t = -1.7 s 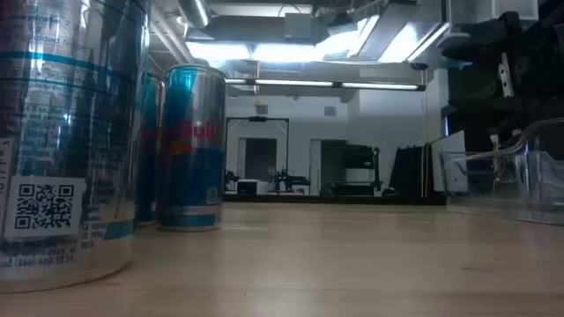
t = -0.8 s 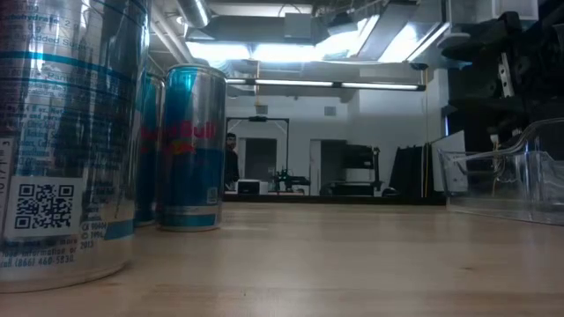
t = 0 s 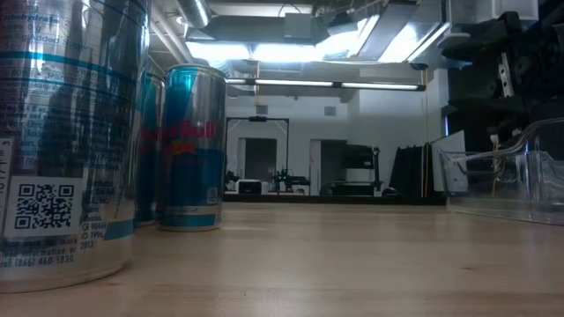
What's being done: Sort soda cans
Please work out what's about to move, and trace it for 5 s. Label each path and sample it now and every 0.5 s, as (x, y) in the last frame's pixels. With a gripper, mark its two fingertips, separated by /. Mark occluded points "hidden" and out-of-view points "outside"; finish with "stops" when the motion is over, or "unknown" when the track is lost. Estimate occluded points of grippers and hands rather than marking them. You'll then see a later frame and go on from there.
robot's left gripper: (152, 83)/(152, 82) (152, 83)/(152, 82) (152, 82)/(152, 82) (154, 78)/(154, 78) (151, 44)/(151, 44) (149, 36)/(149, 36) (149, 38)/(149, 38) (152, 49)/(152, 49) stops
robot's right gripper: (450, 103)/(443, 55) (450, 93)/(443, 47) (444, 66)/(444, 27) (427, 65)/(419, 30) (423, 31)/(413, 8) (418, 44)/(410, 25) (439, 70)/(422, 55) (488, 116)/(440, 113) (492, 141)/(438, 140) (494, 145)/(439, 138) (488, 150)/(451, 143)

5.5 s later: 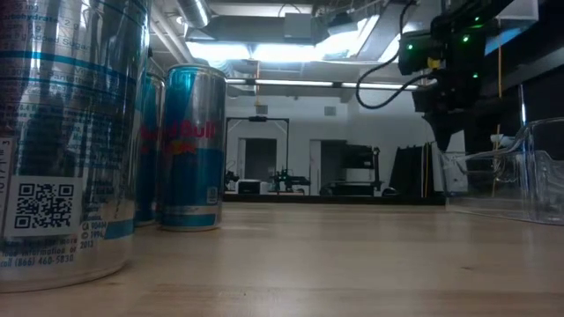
clear plastic bin: (511, 174) (509, 175) (502, 175) (488, 174) (483, 177) (478, 180) stops
robot's right gripper: (470, 159)/(443, 154) (453, 167)/(445, 166) (428, 154)/(425, 154) (410, 142)/(410, 141) (410, 164)/(409, 163) (414, 168)/(407, 162) (412, 127)/(401, 122) (460, 84)/(437, 86) (542, 64)/(499, 73) outside outside

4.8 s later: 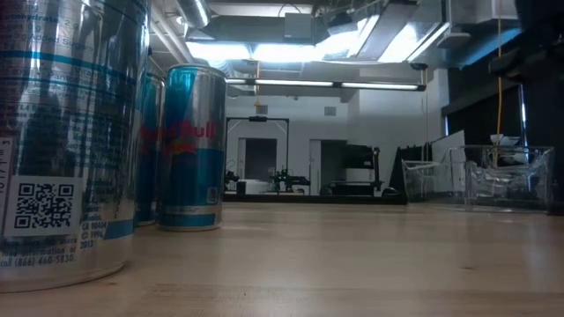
clear plastic bin: hidden hidden hidden (536, 173) (485, 164) (429, 150) (377, 150) (330, 151) (321, 153) (320, 162) (311, 174)
robot's right gripper: outside outside (553, 130)/(547, 130) (459, 139)/(456, 139) (375, 136)/(373, 135) (332, 119)/(331, 117) (329, 112)/(328, 111) (317, 134)/(316, 133) (314, 137)/(313, 135) (316, 138)/(314, 132) (317, 131)/(314, 123)

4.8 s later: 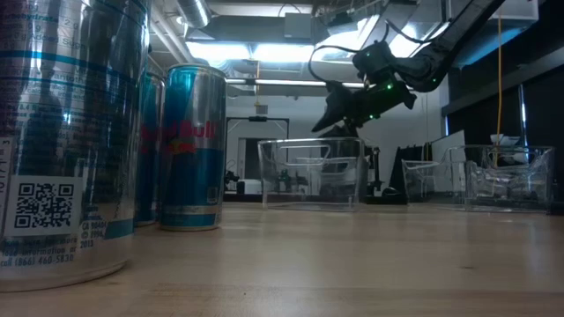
robot's left gripper: (152, 49)/(152, 49) (152, 50)/(152, 50) (152, 50)/(152, 50) (152, 49)/(152, 49) (152, 49)/(152, 49) (152, 49)/(152, 49) (152, 50)/(152, 50) (182, 43)/(185, 39) (217, 119)/(221, 120) (182, 151)/(184, 154) (154, 155)/(154, 157)
robot's right gripper: (316, 140)/(314, 132) (339, 108)/(330, 101) (348, 137)/(341, 133) (340, 164)/(340, 164) (360, 174)/(360, 174) (351, 171)/(351, 171) (351, 150)/(351, 150) (360, 95)/(359, 95) (365, 101)/(364, 101) stops

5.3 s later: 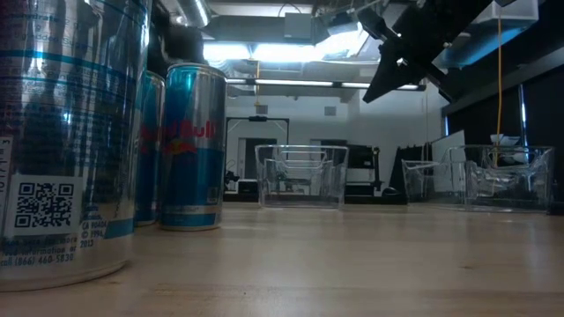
robot's left gripper: (153, 140)/(153, 142) (165, 69)/(165, 63) (180, 74)/(175, 67) (175, 78)/(167, 72) (170, 84)/(161, 78) stops
robot's right gripper: (366, 102)/(365, 102) (355, 92)/(355, 92) (327, 76)/(323, 71) (266, 71)/(241, 43) (231, 27)/(209, 10) (206, 46)/(188, 26) (199, 32)/(186, 22) (198, 36)/(187, 31) (194, 51)/(183, 51) (185, 83)/(176, 78) (178, 78)/(173, 73)

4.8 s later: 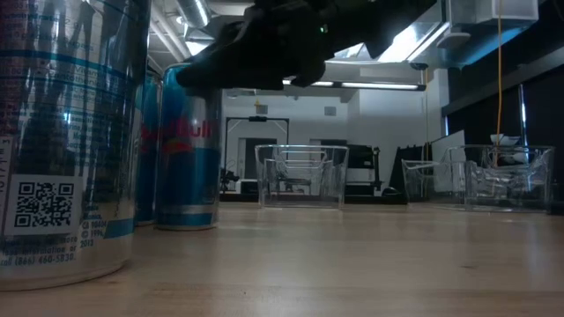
blue and silver Red Bull can: (189, 147) (189, 147) (188, 147) (224, 110) (259, 72) (292, 51) (309, 92) (325, 131) (319, 151) (318, 169) (321, 171)
robot's right gripper: (179, 77)/(172, 72) (190, 103)/(183, 93) (176, 116)/(171, 106) (173, 112)/(168, 100) (225, 54)/(215, 43) (289, 36)/(280, 24) (311, 93)/(306, 82) (315, 121)/(316, 112) (310, 144)/(313, 136) (309, 159)/(313, 150) (311, 164)/(314, 154)

